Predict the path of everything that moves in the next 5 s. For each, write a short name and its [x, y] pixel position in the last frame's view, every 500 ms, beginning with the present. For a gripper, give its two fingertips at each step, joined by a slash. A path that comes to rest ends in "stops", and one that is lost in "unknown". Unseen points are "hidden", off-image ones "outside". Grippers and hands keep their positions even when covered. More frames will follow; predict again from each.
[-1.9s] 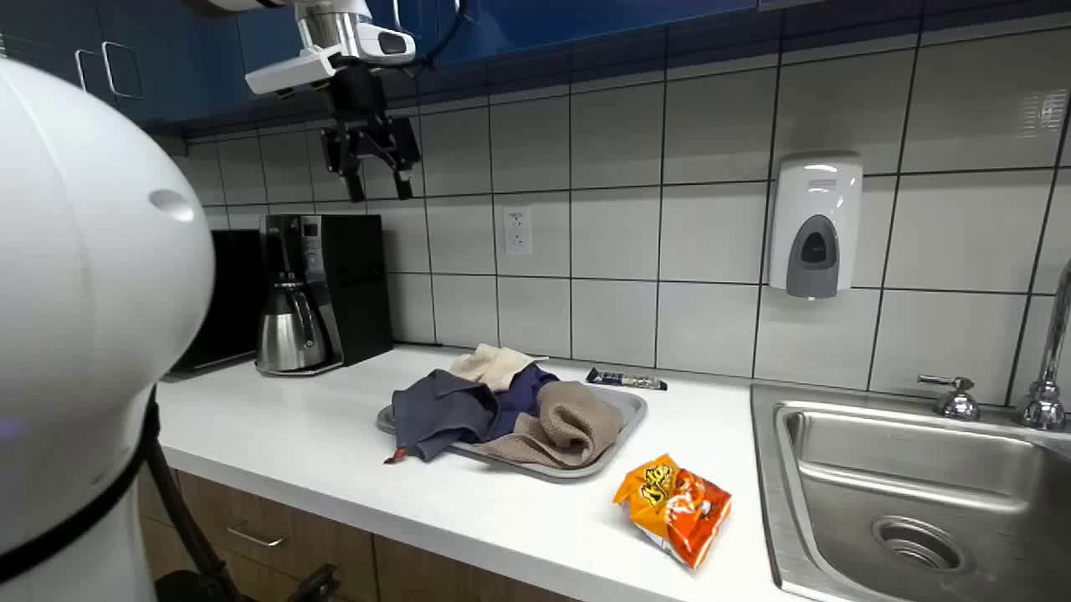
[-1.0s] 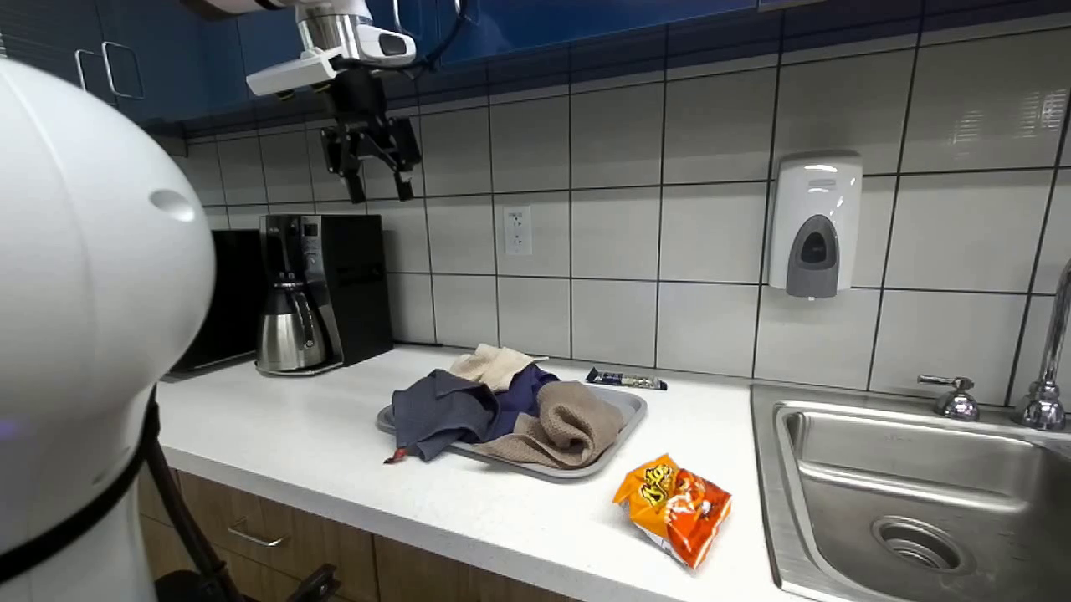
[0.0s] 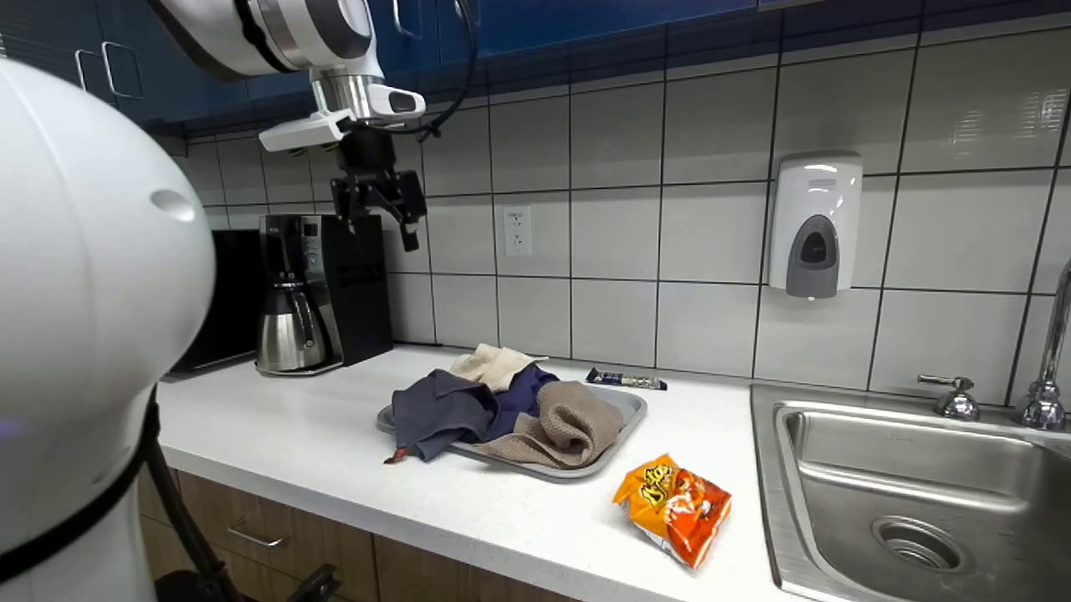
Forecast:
dark gray cloth: [440, 413] [440, 413] [440, 413] [440, 413] [440, 414] [440, 415] [439, 417] [439, 419] [441, 405] [444, 391] [430, 367]
gripper: [413, 249]/[369, 249] [424, 281]/[382, 280] [437, 314]/[398, 313] [432, 340]/[399, 337] [427, 365]/[399, 359] [442, 386]/[415, 380] [448, 407]/[422, 399] [448, 420]/[424, 412] [442, 418]/[433, 414] [442, 388]/[439, 387] [441, 343]/[437, 342]

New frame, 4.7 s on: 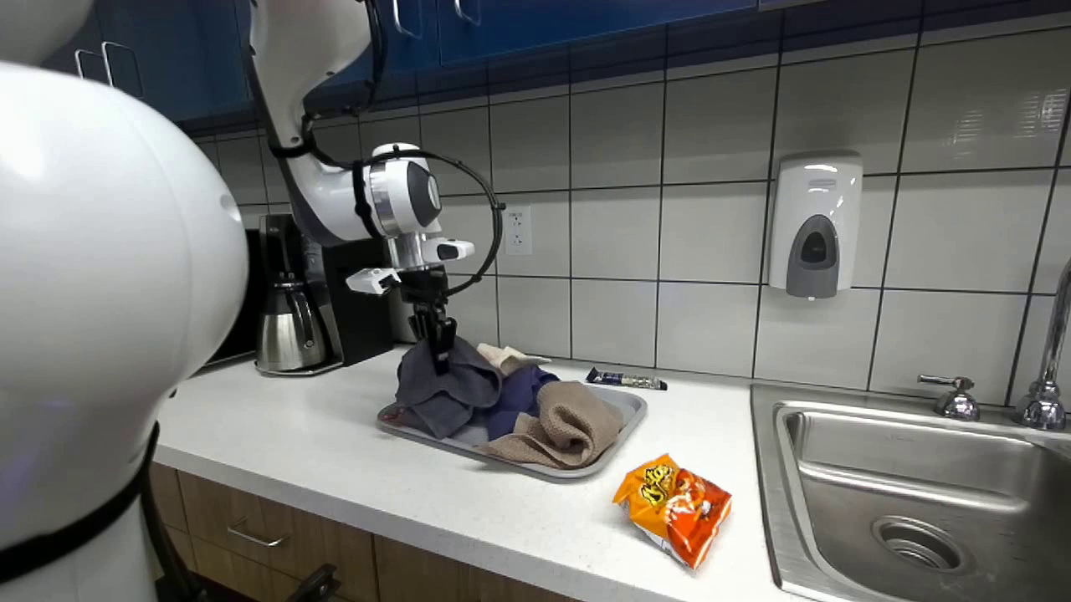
dark gray cloth: [445, 386] [423, 358] [400, 329] [358, 325] [321, 335] [304, 351] [302, 365] [304, 378] [308, 396] stops
gripper: [443, 373]/[440, 372] [434, 331]/[431, 331] [398, 314]/[394, 314] [352, 308]/[348, 308] [318, 319]/[314, 318] [302, 336]/[297, 336] [300, 353]/[296, 353] [302, 366]/[298, 366] [315, 360]/[295, 360] [339, 330]/[308, 330] [365, 312]/[334, 313]

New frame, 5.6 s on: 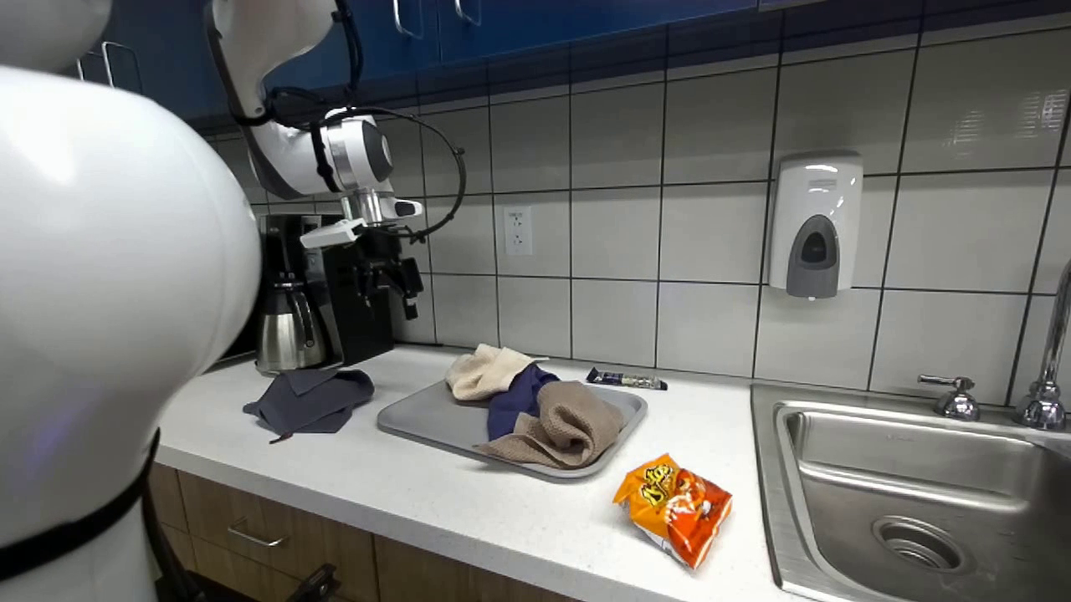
cream cloth: [489, 371] [489, 371] [489, 371] [489, 371] [489, 372] [489, 373] [488, 373] [486, 373] [481, 367] [472, 355] [463, 343]
gripper: [413, 317]/[380, 318] [453, 324]/[419, 324] [471, 339]/[438, 339] [484, 351]/[452, 350] [496, 357]/[465, 356] [504, 364]/[473, 363] [502, 374]/[480, 372] [495, 374]/[492, 374] [493, 363]/[491, 363] [482, 341]/[480, 341] [463, 322]/[461, 322]

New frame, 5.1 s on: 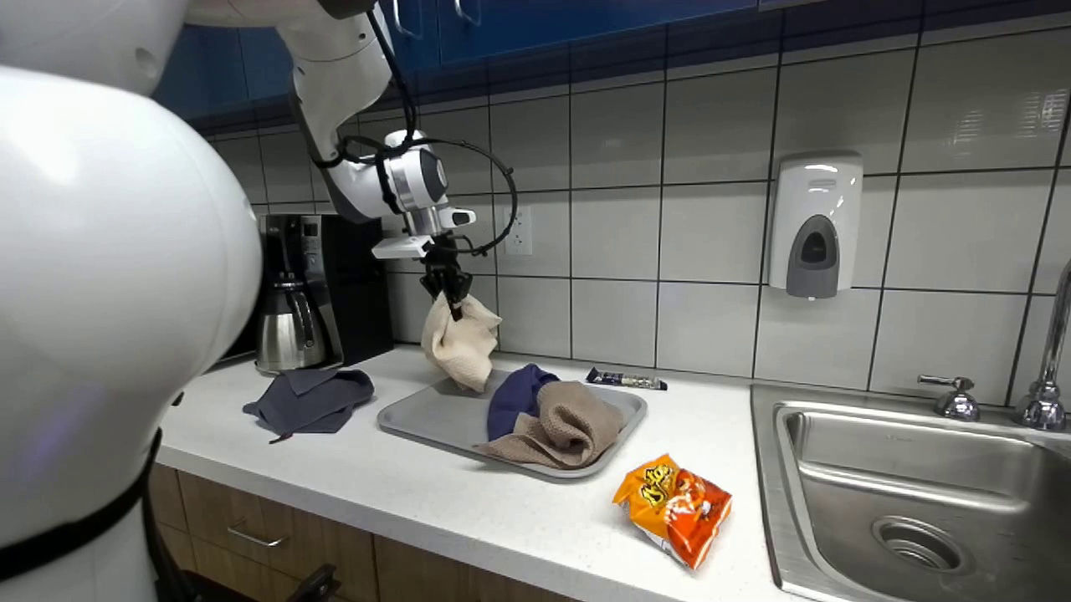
cream cloth: [460, 339] [441, 337] [420, 335] [409, 339] [407, 347] [405, 361] stops
gripper: [458, 318]/[457, 318] [439, 310]/[437, 310] [417, 306]/[415, 306] [405, 311]/[403, 311] [406, 323]/[405, 323] [412, 323]/[402, 323] [427, 317]/[400, 317] [446, 314]/[415, 314] [465, 317]/[433, 316] [476, 319]/[441, 319] [490, 328]/[455, 328]

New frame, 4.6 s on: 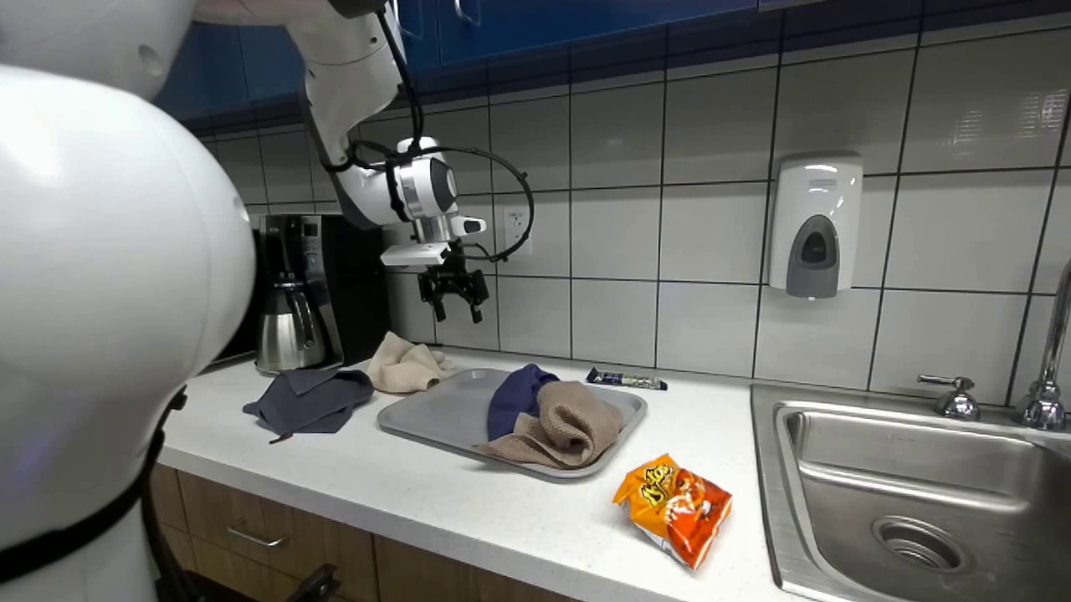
navy blue cloth: [524, 401] [524, 401] [524, 401] [524, 401] [524, 401] [523, 402] [522, 404] [524, 405] [531, 403] [538, 398] [554, 391]
gripper: [478, 321]/[443, 320] [494, 331]/[458, 330] [522, 345]/[485, 344] [537, 356]/[499, 355] [547, 371]/[509, 370] [551, 384]/[514, 382] [553, 386]/[516, 383] [550, 392]/[520, 389] [539, 394]/[530, 393] [540, 385]/[535, 384] [557, 370]/[553, 369]

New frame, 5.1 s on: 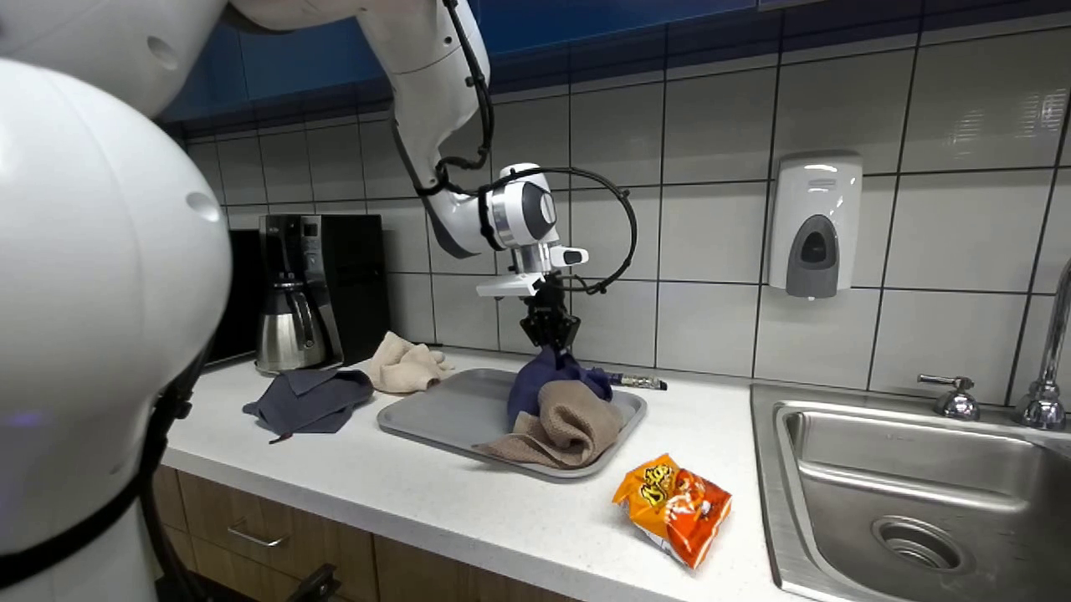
navy blue cloth: [556, 390] [577, 383] [601, 386] [624, 389] [621, 383] [607, 359] [611, 350] [617, 343] [644, 346] [668, 356] [683, 365]
gripper: [560, 368]/[556, 368] [593, 365]/[588, 365] [626, 367]/[621, 366] [651, 368]/[646, 367] [644, 358]/[640, 357] [624, 331]/[620, 330] [622, 314]/[618, 314] [634, 313]/[630, 313] [661, 317]/[657, 317] [690, 321]/[686, 321] [705, 331]/[701, 330]

